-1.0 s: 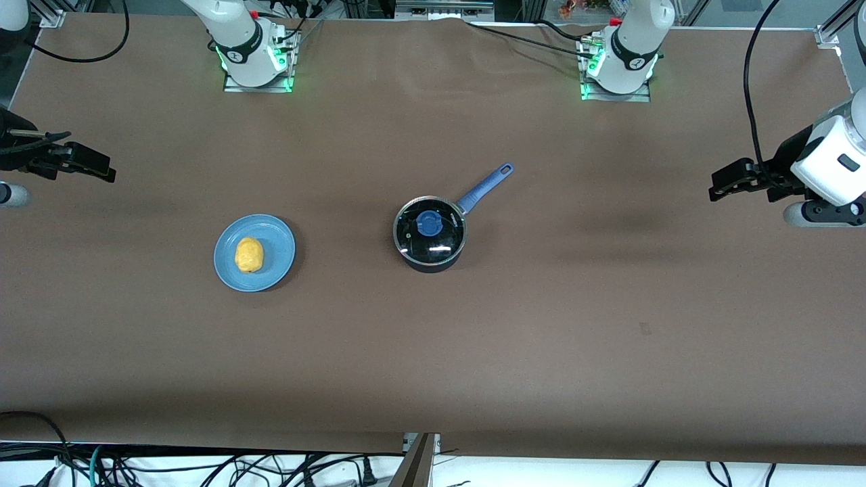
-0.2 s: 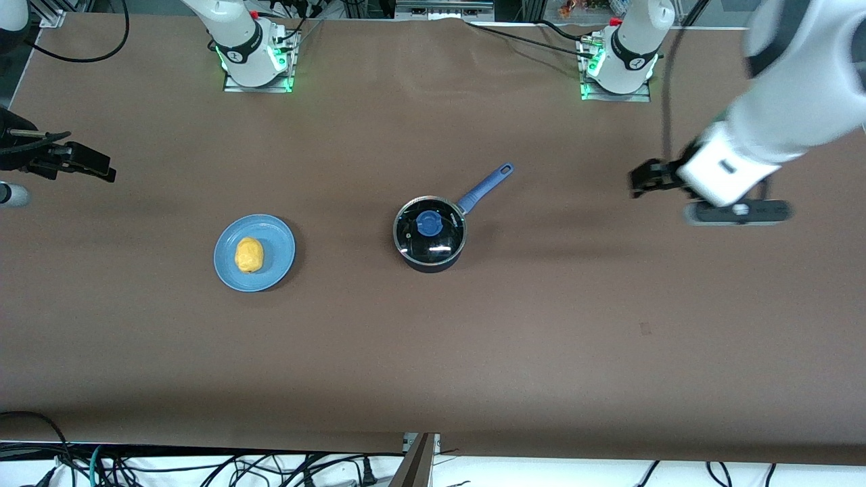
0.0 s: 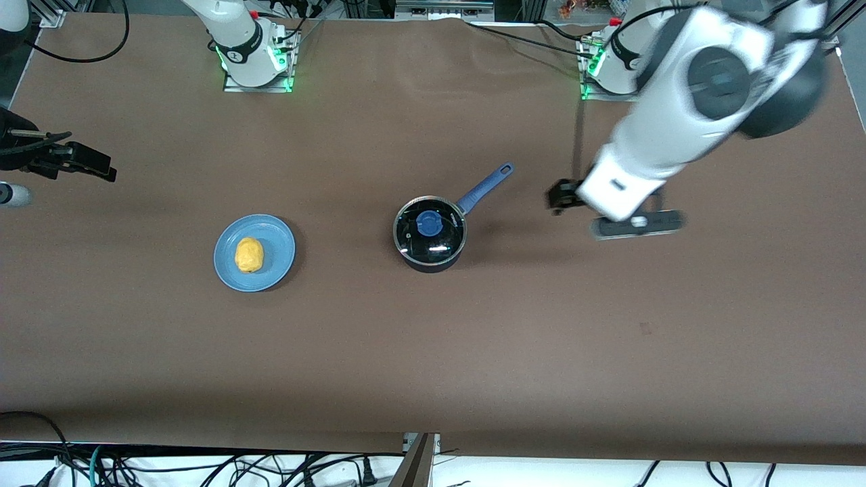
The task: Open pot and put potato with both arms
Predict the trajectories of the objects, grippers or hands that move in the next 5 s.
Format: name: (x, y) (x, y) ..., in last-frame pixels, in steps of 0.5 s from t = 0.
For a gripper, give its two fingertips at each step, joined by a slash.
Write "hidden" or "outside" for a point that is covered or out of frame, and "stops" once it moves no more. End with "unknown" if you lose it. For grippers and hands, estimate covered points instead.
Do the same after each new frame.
glass lid with blue knob: (429, 230) (429, 230) (429, 230) (429, 230) (429, 230) (430, 230) (488, 259) (591, 281) (621, 283) (640, 284) (641, 285)
robot's left gripper: (553, 210)/(601, 206) (438, 234)/(479, 226) (414, 233)/(453, 229) (413, 231)/(451, 227) (415, 231)/(440, 228) (415, 230)/(440, 228) (471, 248)/(499, 248) (589, 282)/(616, 286) (642, 288)/(667, 294) (636, 284)/(660, 289) (646, 274)/(684, 282)
robot's right gripper: (59, 174)/(112, 176) (63, 174)/(116, 177) (64, 173)/(116, 175) (65, 171)/(117, 173) (65, 171)/(117, 173) (65, 171)/(117, 173) (74, 173)/(125, 175) (166, 234)/(210, 231) (215, 250)/(251, 247) (231, 259)/(265, 257) (238, 262)/(261, 260)

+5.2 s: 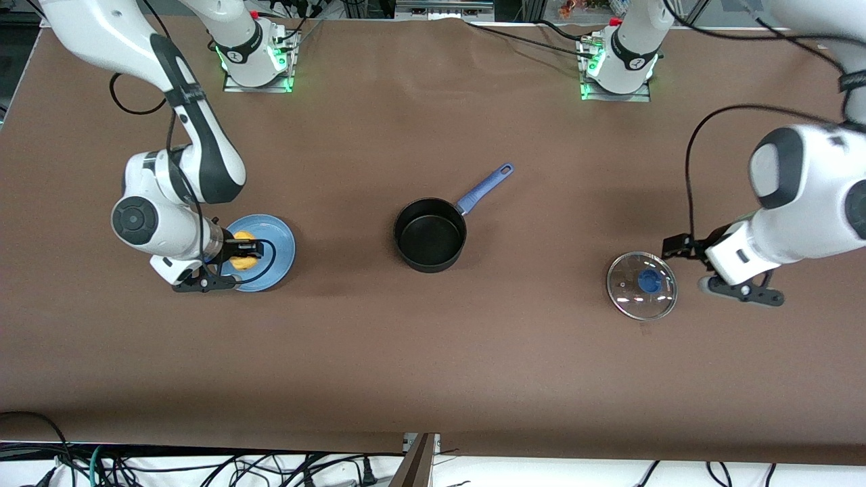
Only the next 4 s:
yellow potato: (244, 250) (308, 230) (396, 226) (425, 229) (435, 233) stops
robot's left gripper: (663, 257)/(704, 267) (714, 208)/(763, 214) (722, 199)/(773, 204) (713, 199)/(765, 201) stops
robot's right gripper: (233, 257)/(258, 255) (293, 234)/(317, 242) (392, 220)/(409, 237) (424, 229)/(437, 247) (422, 228)/(440, 252) (385, 217)/(409, 248) (227, 216)/(264, 243) (102, 201)/(153, 211) (99, 180)/(149, 181)

